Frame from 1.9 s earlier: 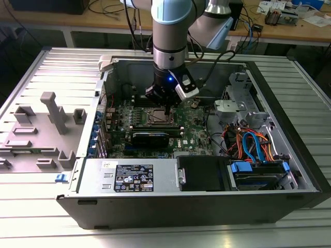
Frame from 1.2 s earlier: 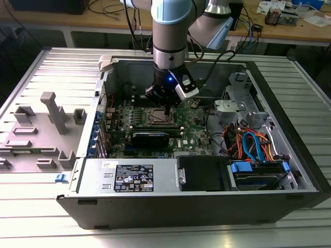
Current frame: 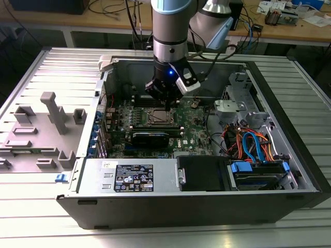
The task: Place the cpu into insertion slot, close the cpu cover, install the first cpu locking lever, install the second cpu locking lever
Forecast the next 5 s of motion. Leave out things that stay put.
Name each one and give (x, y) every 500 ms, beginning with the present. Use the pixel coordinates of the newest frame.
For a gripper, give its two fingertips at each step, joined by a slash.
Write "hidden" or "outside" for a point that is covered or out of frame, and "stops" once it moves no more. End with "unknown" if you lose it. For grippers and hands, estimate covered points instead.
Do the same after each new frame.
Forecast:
gripper: (167, 109)/(167, 109) (168, 113)/(168, 113) (166, 114)/(166, 114) (164, 115)/(164, 115) (164, 117)/(164, 117) stops

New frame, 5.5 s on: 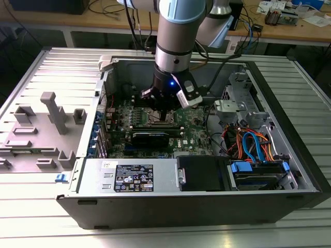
gripper: (163, 119)/(163, 119) (162, 118)/(162, 118) (162, 119)/(161, 119) (161, 120)/(161, 120) (161, 120)/(161, 120) (161, 120)/(161, 120) (161, 120)/(161, 120) (161, 121)/(161, 121) (161, 121)/(161, 121) (161, 121)/(161, 121) (155, 122)/(155, 122)

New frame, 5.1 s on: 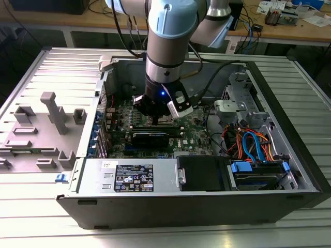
gripper: (155, 122)/(154, 122) (151, 124)/(151, 124) (148, 124)/(148, 124) stops

